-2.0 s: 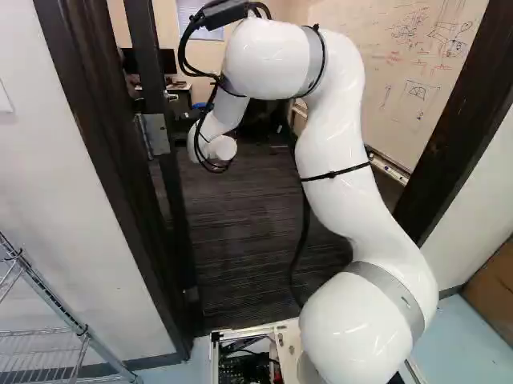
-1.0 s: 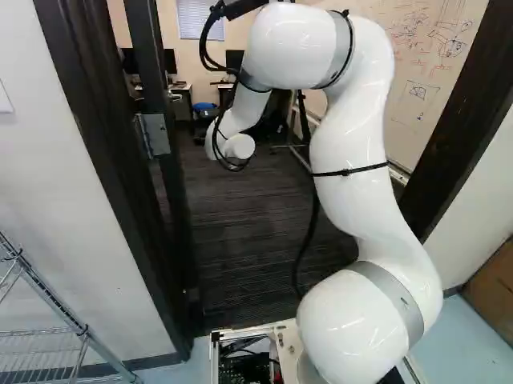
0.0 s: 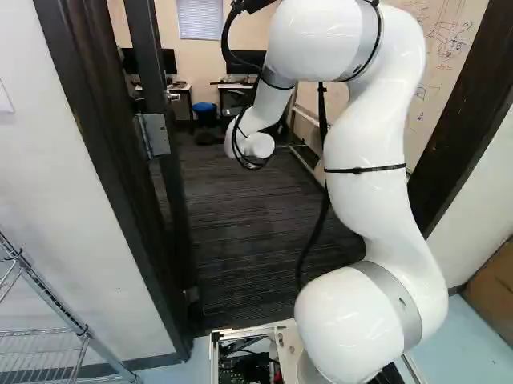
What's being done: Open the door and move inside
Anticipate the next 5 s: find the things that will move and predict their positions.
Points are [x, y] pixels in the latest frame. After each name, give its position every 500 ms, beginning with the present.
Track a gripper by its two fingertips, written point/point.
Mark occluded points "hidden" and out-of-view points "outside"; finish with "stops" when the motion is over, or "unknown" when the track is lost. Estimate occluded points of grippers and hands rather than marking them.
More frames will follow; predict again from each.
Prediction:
robot's right gripper: [219, 137]/[245, 133] [229, 137]/[255, 134] [237, 139]/[262, 135] [245, 140]/[271, 136] [256, 142]/[283, 138] [260, 144]/[287, 140] [260, 145]/[288, 141] [260, 149]/[290, 146] [262, 158]/[294, 156] [264, 167]/[298, 165] [265, 173]/[300, 171]

